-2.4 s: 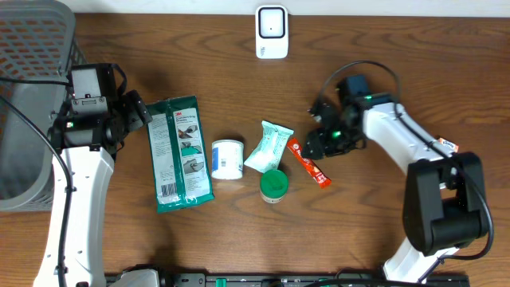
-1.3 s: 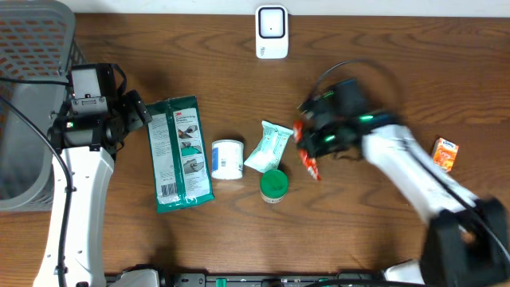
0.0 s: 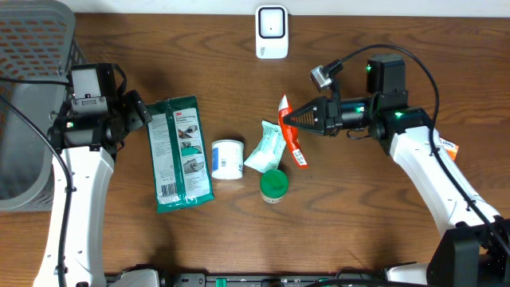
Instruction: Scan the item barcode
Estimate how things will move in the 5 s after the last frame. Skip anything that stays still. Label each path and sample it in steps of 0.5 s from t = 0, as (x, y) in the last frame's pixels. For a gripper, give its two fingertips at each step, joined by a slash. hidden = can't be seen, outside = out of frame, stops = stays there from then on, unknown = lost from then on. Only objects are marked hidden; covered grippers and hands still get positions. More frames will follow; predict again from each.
red stick sachet: (292, 132) (291, 132) (288, 123) (308, 91) (290, 37) (268, 34) (254, 34) (258, 32) (264, 33) (254, 42) (254, 34)
robot's right gripper: (284, 121)/(284, 121) (284, 120)/(284, 120) (282, 112)/(282, 112) (299, 86)/(299, 86) (277, 32)/(277, 32) (243, 25)/(243, 25) (254, 34)/(254, 34) (249, 34)/(249, 34) (257, 39)/(257, 39) (244, 38)/(244, 38) (246, 28)/(246, 28)

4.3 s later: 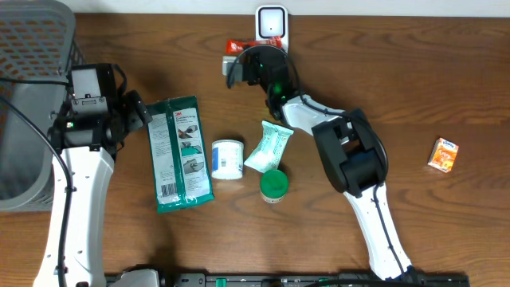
red stick sachet: (254, 45) (254, 37) (254, 29) (254, 27) (256, 24) (293, 49) (349, 94) (406, 139) (420, 153) (424, 158) (427, 163)
robot's right gripper: (246, 46)/(246, 46) (246, 31)/(246, 31) (246, 30)/(246, 30) (246, 30)/(246, 30) (248, 28)/(248, 28) (268, 11)/(268, 11) (354, 80)/(354, 80) (412, 134)/(412, 134) (425, 154)/(430, 155) (406, 142)/(417, 145) (419, 175)/(419, 175)

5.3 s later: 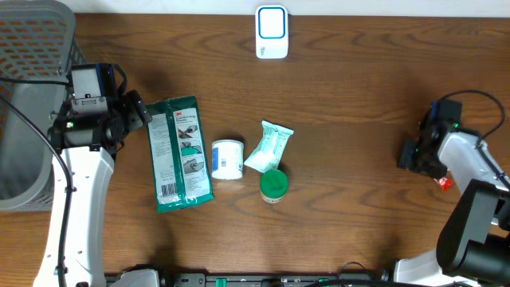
mint green wipes packet: (269, 147) (269, 147) (269, 147) (269, 147) (260, 157) (305, 156) (327, 168) (332, 174) (327, 172) (320, 164) (318, 145)
jar with green lid: (273, 186) (273, 186) (273, 186) (273, 186) (275, 190) (278, 195) stops
robot's right gripper: (405, 165)/(425, 171) (354, 118)/(377, 124) (286, 114)/(312, 116) (273, 131)/(293, 136) (262, 142)/(263, 142) (308, 139)/(308, 139) (330, 149)/(341, 155) (327, 165)/(341, 171) (329, 167)/(330, 167) (319, 153)/(320, 153) (318, 151)/(318, 151)

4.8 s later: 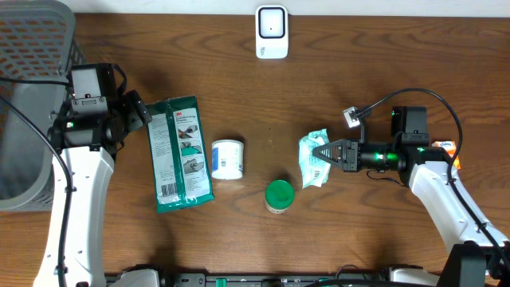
mint green wipes packet: (315, 159) (322, 124) (317, 87) (293, 44) (269, 15) (254, 11) (248, 31) (253, 17) (257, 16) stops
robot's right gripper: (316, 151)/(316, 151) (328, 139)/(328, 139) (319, 84)/(319, 84) (296, 42)/(297, 41) (265, 12)/(265, 11) (245, 11)/(245, 11) (243, 32)/(243, 32) (248, 18)/(248, 17) (261, 4)/(261, 3) (258, 10)/(258, 10) (253, 19)/(253, 19)

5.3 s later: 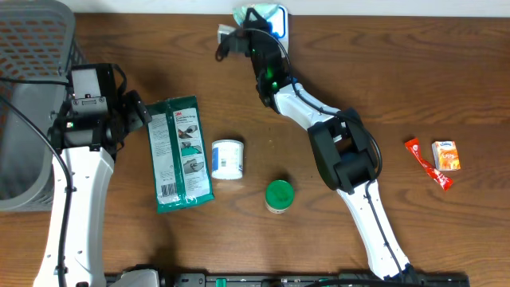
red stick sachet: (429, 164) (429, 164) (429, 164) (429, 164) (429, 164) hidden (436, 163) (440, 163) stops
mint green wipes packet: (256, 12) (259, 2) (299, 52) (338, 101) (374, 146) (401, 160) (427, 155) (434, 151) stops
small orange box: (446, 155) (446, 155) hidden hidden hidden hidden hidden hidden hidden hidden (461, 162)
robot's left gripper: (96, 109)/(137, 92) (96, 109)/(137, 92) (96, 109)/(137, 92) (96, 109)/(137, 92) (96, 109)/(137, 92) (96, 109)/(137, 92) (96, 109)/(137, 92) (96, 109)/(137, 92) (96, 109)/(137, 92) (96, 101)/(136, 83) (108, 98)/(138, 84)
robot's right gripper: (251, 11)/(251, 10) outside (317, 22)/(318, 21) (352, 95)/(352, 95) (370, 137)/(370, 136) (404, 157)/(404, 157) (413, 150)/(441, 151) (413, 141)/(455, 137) (386, 130)/(428, 125) (328, 112)/(358, 116) (275, 116)/(305, 120)

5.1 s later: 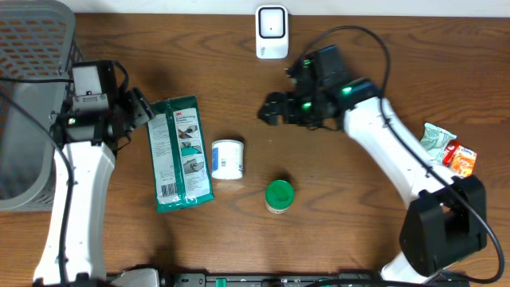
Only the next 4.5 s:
white tub with blue label: (227, 159) (227, 159) (227, 159) (227, 159) (228, 160) (235, 161) (239, 161) (243, 161) (249, 163) (255, 165)
robot's left gripper: (115, 101)/(144, 88) (152, 122)/(154, 121) (169, 129)/(170, 129) (193, 137)/(194, 137) (205, 146)/(206, 145) (219, 146)/(221, 146) (219, 145)/(222, 144) (220, 139)/(223, 138) (217, 142)/(225, 140) (216, 141)/(227, 138)
robot's right gripper: (259, 114)/(291, 117) (221, 126)/(255, 129) (214, 140)/(246, 141) (239, 126)/(268, 133) (235, 128)/(264, 135) (226, 139)/(255, 145) (225, 154)/(258, 155) (223, 141)/(255, 138) (232, 141)/(252, 139) (248, 137)/(266, 138)

